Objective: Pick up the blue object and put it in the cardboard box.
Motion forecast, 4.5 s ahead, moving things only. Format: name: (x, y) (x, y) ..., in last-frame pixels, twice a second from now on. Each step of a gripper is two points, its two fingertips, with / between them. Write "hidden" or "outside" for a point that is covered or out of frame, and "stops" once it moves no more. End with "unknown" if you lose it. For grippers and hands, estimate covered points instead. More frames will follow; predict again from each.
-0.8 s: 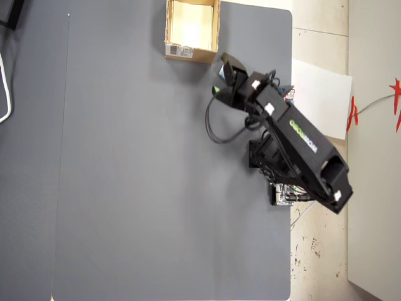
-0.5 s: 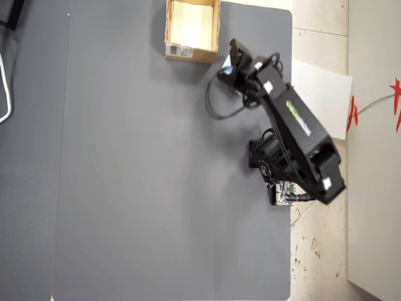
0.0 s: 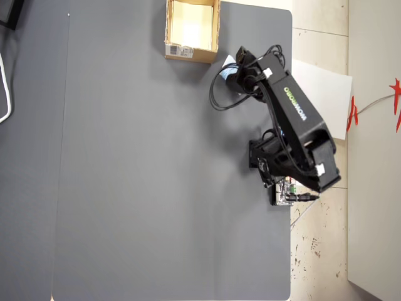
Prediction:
light blue thread spool: (236, 71) (236, 71) (230, 53) (231, 32) (217, 28) (202, 24) (191, 24) (189, 29) stops
black robot gripper: (241, 49)/(228, 79) (240, 55)/(229, 79) (234, 41)/(224, 64) (234, 20)/(227, 43) (219, 15)/(213, 38) (204, 10)/(200, 34) (193, 6)/(191, 33) (185, 28)/(187, 55) (185, 95)/(189, 106) (192, 131)/(194, 134)

